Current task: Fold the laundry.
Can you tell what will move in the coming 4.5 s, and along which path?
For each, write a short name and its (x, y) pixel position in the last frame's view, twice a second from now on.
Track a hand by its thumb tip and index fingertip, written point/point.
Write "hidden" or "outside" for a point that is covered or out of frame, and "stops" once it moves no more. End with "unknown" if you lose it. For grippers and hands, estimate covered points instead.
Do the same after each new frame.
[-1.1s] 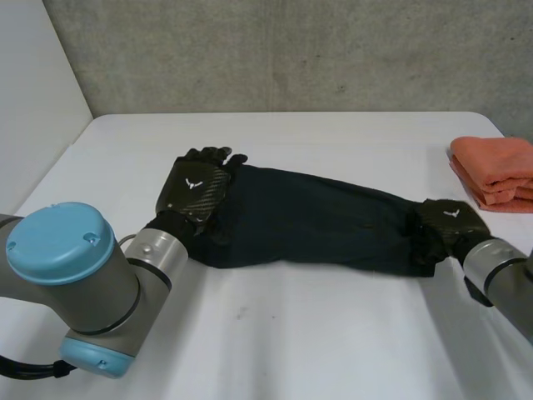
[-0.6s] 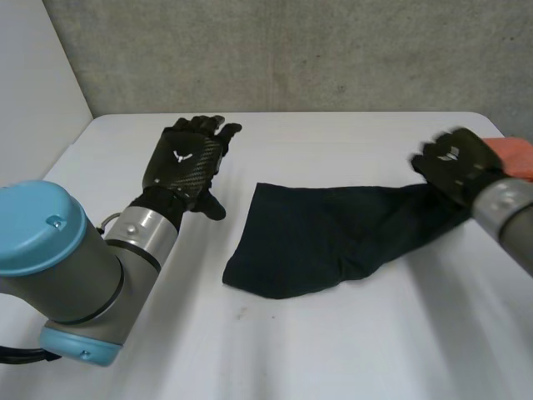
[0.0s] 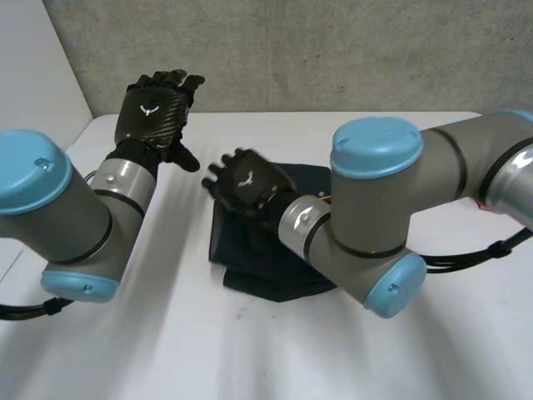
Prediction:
dark trousers: (277, 229) (277, 240) (278, 242) (277, 242) (277, 242) (275, 238) (294, 213) (403, 112) (476, 74) (495, 131)
left robot hand: (195, 168)/(202, 79) (248, 222)/(267, 137) (249, 269)/(261, 207) (248, 221)/(280, 134) (259, 227)/(302, 131) (259, 227)/(302, 132) stops
right robot hand: (256, 246)/(205, 182) (325, 217)/(306, 150) (332, 252)/(323, 195) (335, 240)/(316, 167) (301, 306)/(277, 225) (295, 278)/(275, 218) (321, 244)/(302, 188) (435, 141)/(415, 84) (503, 78)/(483, 23) outside

